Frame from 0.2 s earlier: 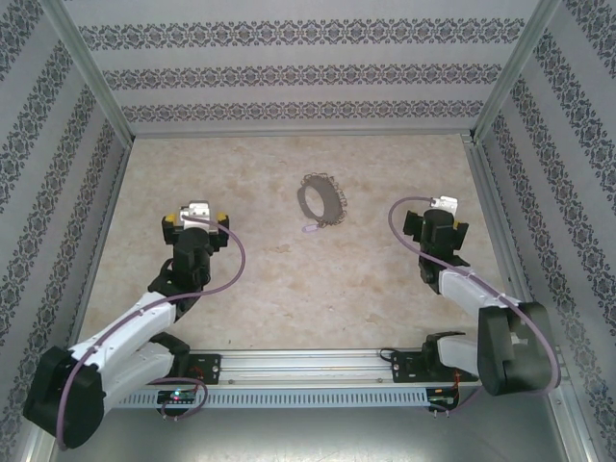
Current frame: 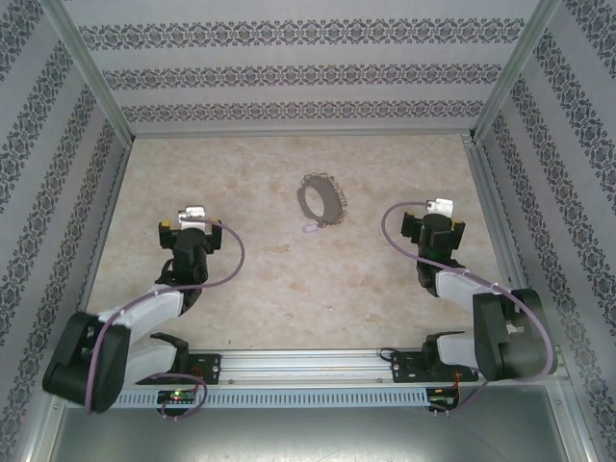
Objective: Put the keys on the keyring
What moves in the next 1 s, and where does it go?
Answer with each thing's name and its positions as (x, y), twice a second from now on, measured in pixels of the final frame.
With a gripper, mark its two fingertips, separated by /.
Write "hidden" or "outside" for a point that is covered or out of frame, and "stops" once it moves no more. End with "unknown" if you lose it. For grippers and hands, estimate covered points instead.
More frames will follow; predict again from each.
robot's left gripper: (172, 222)/(208, 220) (178, 215)/(212, 215) (181, 210)/(214, 210)
robot's right gripper: (415, 214)/(450, 221) (401, 211)/(433, 213) (402, 207)/(435, 208)

